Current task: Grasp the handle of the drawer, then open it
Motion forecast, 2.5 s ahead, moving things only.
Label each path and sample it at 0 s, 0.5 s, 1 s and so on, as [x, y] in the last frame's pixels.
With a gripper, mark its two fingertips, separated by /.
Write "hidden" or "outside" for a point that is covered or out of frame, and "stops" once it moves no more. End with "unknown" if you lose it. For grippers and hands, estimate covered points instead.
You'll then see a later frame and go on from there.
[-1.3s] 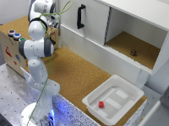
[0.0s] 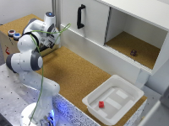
gripper: [53, 44]/[46, 39] [53, 46]/[46, 40] [52, 48]/[46, 43] [52, 49]/[45, 43] [50, 47]/[47, 44] [50, 47]/[48, 45]

